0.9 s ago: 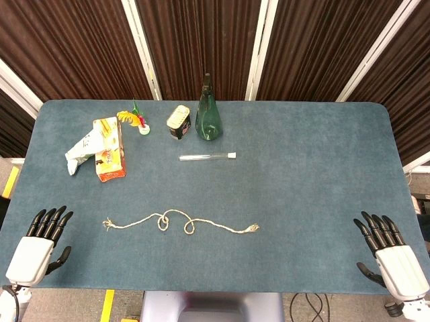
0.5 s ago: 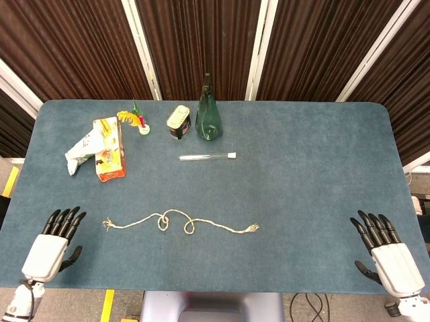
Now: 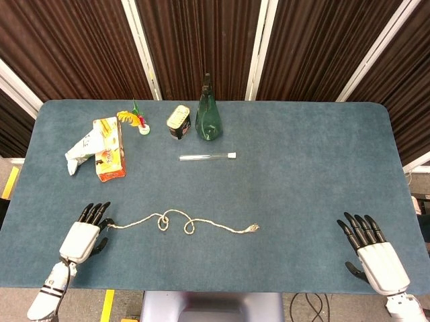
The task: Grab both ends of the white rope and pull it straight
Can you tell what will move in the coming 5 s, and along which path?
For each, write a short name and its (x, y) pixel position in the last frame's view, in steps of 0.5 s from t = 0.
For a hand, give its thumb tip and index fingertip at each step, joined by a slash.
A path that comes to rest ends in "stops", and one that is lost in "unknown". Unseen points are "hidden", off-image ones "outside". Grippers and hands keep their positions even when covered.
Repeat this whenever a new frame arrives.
white rope: (179, 220) (179, 220) (179, 220) (179, 220) (179, 220) (177, 221) (176, 221) (176, 221) (177, 221) (179, 220) (193, 222)
left robot hand: (106, 239)/(112, 222) (110, 229)/(112, 221) (110, 227)/(112, 221) (109, 227)/(111, 222) (107, 227)/(108, 222) (104, 227)/(105, 222) (102, 226)/(103, 222) (101, 226)/(103, 221) (101, 226)/(102, 221) (98, 224)/(99, 219) (89, 220)/(91, 215)
right robot hand: (347, 263)/(338, 221) (347, 264)/(337, 222) (348, 263)/(338, 221) (339, 259)/(328, 218) (306, 248)/(293, 216) (264, 234)/(254, 218) (252, 229)/(245, 220) (251, 228)/(245, 221) (253, 227)/(248, 220) (262, 218)/(258, 210) (297, 206)/(294, 199)

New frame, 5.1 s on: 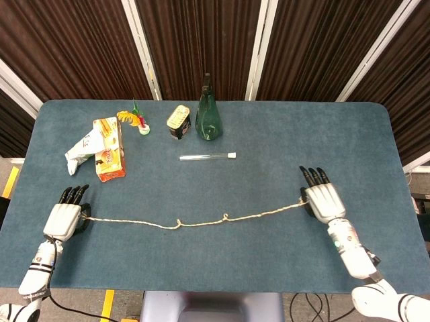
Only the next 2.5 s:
white rope: (196, 223) (207, 214) (213, 213) stops
left robot hand: (87, 219)/(89, 214) (89, 217)/(90, 212) (90, 215)/(92, 211) (92, 217)/(94, 211) (94, 220)/(97, 202) (89, 222)/(92, 191)
right robot hand: (306, 204)/(303, 197) (326, 207)/(325, 201) (335, 210)/(334, 204) (340, 213)/(338, 205) (343, 218)/(337, 197) (347, 221)/(339, 187)

